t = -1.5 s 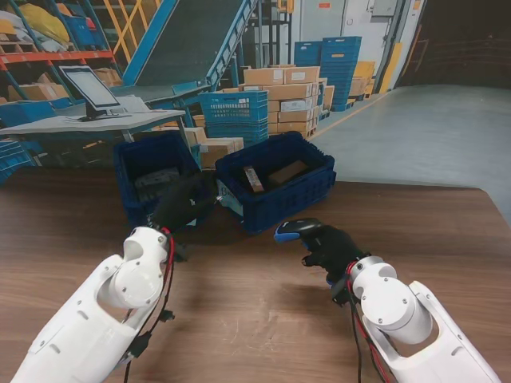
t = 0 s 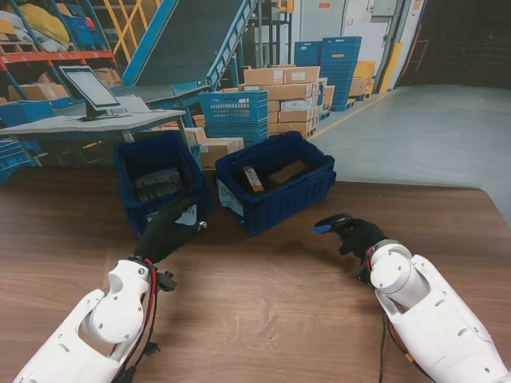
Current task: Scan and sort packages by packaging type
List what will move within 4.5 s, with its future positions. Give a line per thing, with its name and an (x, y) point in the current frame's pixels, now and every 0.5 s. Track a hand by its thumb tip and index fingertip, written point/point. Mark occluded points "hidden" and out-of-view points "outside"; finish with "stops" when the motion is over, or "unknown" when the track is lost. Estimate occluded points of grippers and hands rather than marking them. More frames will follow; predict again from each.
black and blue barcode scanner: (344, 239) (343, 242) (335, 250) (333, 253) (333, 254) (333, 254) (333, 254) (333, 254) hidden hidden
left hand: (204, 225)/(194, 199) (205, 227)/(196, 202) (208, 229)/(201, 203) (207, 229)/(202, 204) (207, 229)/(202, 204) (208, 230)/(202, 206) (208, 233)/(204, 213) (208, 237)/(206, 218) (204, 238)/(201, 218) (201, 237)/(195, 218)
right hand: (336, 227)/(341, 217) (335, 230)/(339, 219) (327, 238)/(334, 225) (327, 238)/(336, 226) (328, 235)/(342, 224) (328, 231)/(342, 217) (312, 228)/(324, 211) (294, 231)/(304, 212) (283, 231)/(292, 213) (283, 231)/(290, 212)

